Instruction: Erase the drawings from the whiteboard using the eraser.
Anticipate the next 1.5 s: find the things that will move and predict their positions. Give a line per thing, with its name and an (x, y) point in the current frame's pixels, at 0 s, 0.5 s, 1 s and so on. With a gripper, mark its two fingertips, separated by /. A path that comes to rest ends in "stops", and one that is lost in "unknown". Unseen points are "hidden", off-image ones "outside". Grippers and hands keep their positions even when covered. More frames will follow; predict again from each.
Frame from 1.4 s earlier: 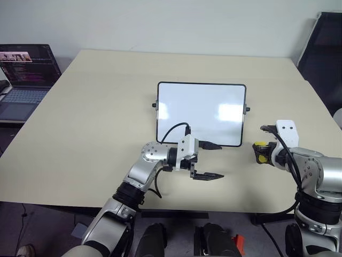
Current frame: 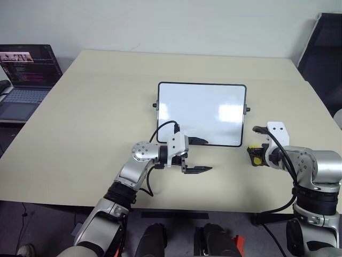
left gripper: (208, 142)/(212, 168) (194, 131)/(202, 155) (176, 118)/(188, 137) (159, 104)/(175, 120)
right gripper: (248, 150)/(261, 153) (254, 142)/(271, 144) (262, 133)/(283, 134) (270, 124)/(296, 124)

